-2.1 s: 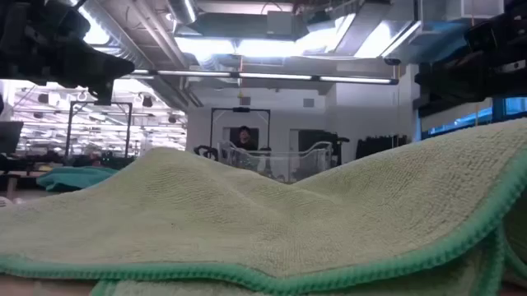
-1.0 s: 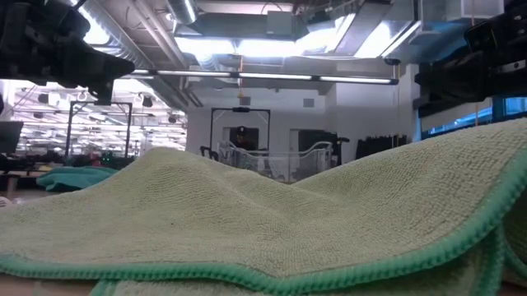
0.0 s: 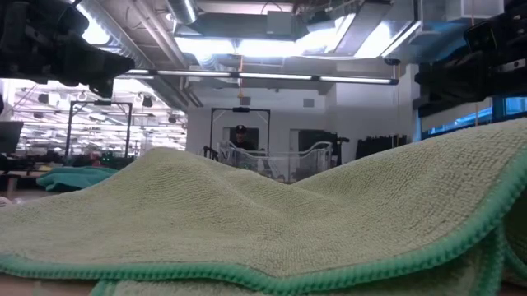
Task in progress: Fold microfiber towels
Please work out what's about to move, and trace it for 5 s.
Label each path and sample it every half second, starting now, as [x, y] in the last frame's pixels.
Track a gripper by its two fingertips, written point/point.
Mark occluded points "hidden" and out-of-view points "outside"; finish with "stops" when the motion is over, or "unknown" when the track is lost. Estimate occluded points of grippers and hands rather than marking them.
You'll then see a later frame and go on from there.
robot's left gripper: [133, 63]/[133, 63] [134, 50]/[134, 50] [137, 48]/[137, 48] [137, 46]/[137, 46] [140, 47]/[140, 47] stops
robot's right gripper: [416, 78]/[416, 78] [417, 74]/[416, 74] [403, 61]/[401, 65] [395, 40]/[397, 53] [332, 105]/[334, 113] [315, 153]/[320, 156] [324, 149]/[329, 153] [376, 94]/[377, 107] [426, 150]/[428, 160] [426, 186]/[429, 190] [422, 189]/[423, 190]

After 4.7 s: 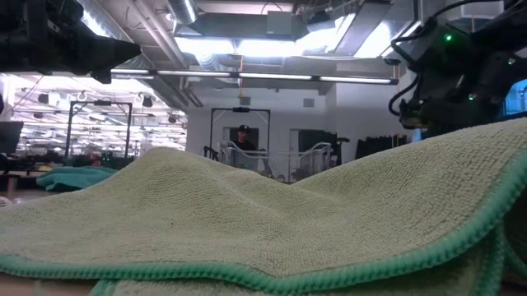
yellow-green microfiber towel: hidden hidden [356, 123] [301, 114] [246, 105] [212, 99] [251, 106] [241, 105] [250, 93] [256, 91] [271, 86]
robot's left gripper: [140, 49]/[140, 49] [140, 50]/[140, 50] [140, 49]/[140, 49] [139, 32]/[137, 29] [143, 29]/[139, 21] [179, 10]/[178, 2] [226, 24]/[226, 17] [232, 46]/[234, 43] [222, 53]/[226, 52] [230, 49]/[233, 45] [219, 57]/[223, 55]
robot's right gripper: [423, 191]/[427, 195] [412, 177]/[413, 178] [334, 46]/[334, 46] outside outside outside [246, 5]/[246, 5] [250, 9]/[250, 10] outside outside outside

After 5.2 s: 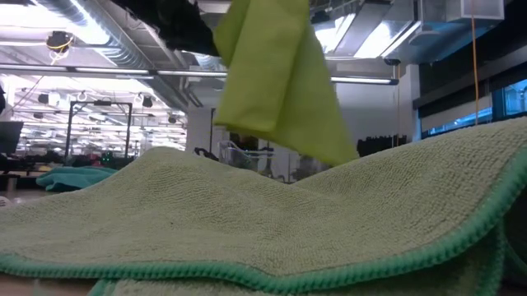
yellow-green microfiber towel: [280, 84] [273, 88] [267, 92] [262, 95] [263, 95] [266, 93] [277, 81] [281, 84] [281, 99] [280, 113] [285, 111]
robot's left gripper: [223, 54]/[226, 51] [223, 20]/[223, 12] [222, 49]/[223, 44] [222, 64]/[224, 59] [217, 72]/[218, 68] [216, 74]/[217, 73] [210, 14]/[210, 14] [216, 32]/[216, 32] [227, 29]/[227, 29] [227, 52]/[227, 52] [229, 39]/[229, 39]
robot's right gripper: outside outside outside outside outside outside outside [319, 12]/[319, 12] [321, 43]/[321, 43] [321, 52]/[321, 52] [341, 44]/[341, 44]

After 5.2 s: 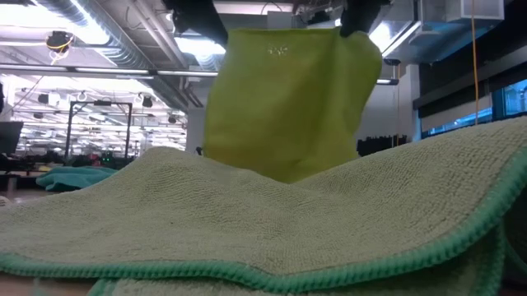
yellow-green microfiber towel: [288, 109] [308, 123] [311, 137] [305, 148] [287, 160] [266, 170] [255, 179] hidden hidden hidden hidden
robot's left gripper: [227, 42]/[227, 42] [218, 58]/[218, 58] [213, 90]/[213, 90] [221, 100]/[221, 100] [205, 128]/[205, 128] [198, 139]/[198, 139] [196, 148]/[196, 149] [196, 139]/[197, 140] [195, 118]/[194, 118] [208, 143]/[208, 142] [195, 184]/[195, 183]
robot's right gripper: [347, 36]/[347, 36] [390, 79]/[390, 79] [407, 108]/[407, 108] [377, 114]/[377, 114] [343, 127]/[343, 127] [331, 164]/[331, 164] [320, 161]/[319, 161] [354, 139]/[354, 143] [398, 151]/[397, 164] [402, 167]/[402, 176] [394, 191]/[396, 197]

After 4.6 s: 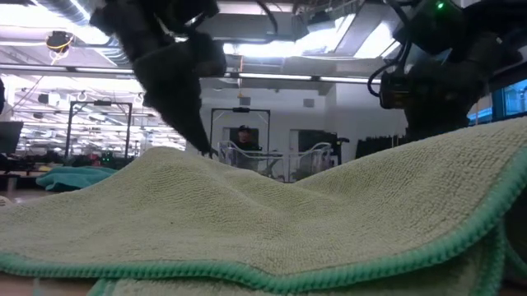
robot's left gripper: [208, 153]/[208, 151] [195, 190]/[194, 191] [197, 194]/[197, 194] [198, 201]/[198, 202] [197, 201]/[197, 202] [197, 202]/[197, 203] [197, 201]/[197, 202] [207, 156]/[207, 155] [221, 142]/[222, 141] stops
robot's right gripper: [398, 170]/[399, 177] [392, 191]/[395, 197] [388, 191]/[391, 197] [392, 203]/[392, 205] [421, 203]/[421, 203] [455, 197]/[453, 199] [417, 172]/[417, 175] [406, 137]/[405, 141] [397, 140]/[397, 142] [379, 161]/[385, 162] [374, 191]/[379, 190]

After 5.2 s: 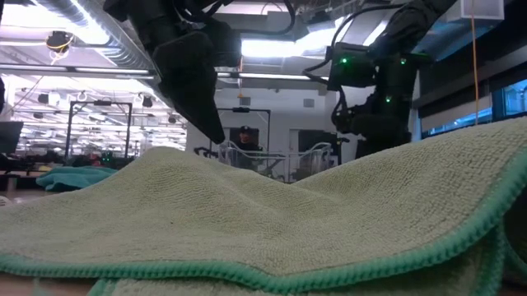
robot's left gripper: [222, 142]/[223, 140] [222, 142]/[223, 140] [223, 141]/[224, 140] [224, 141]/[224, 140] [224, 141]/[225, 139] [224, 141]/[225, 139] [224, 141]/[225, 139] [225, 140]/[226, 139] [219, 140]/[221, 140] [207, 91]/[209, 91] [180, 48]/[182, 46]
robot's right gripper: [374, 190]/[379, 189] [379, 189]/[379, 189] [400, 168]/[400, 168] [406, 165]/[406, 165] [426, 162]/[426, 162] [471, 183]/[473, 182] [455, 171]/[460, 169] [345, 171]/[350, 172] [338, 188]/[342, 187] [322, 179]/[326, 178] [297, 194]/[300, 191]

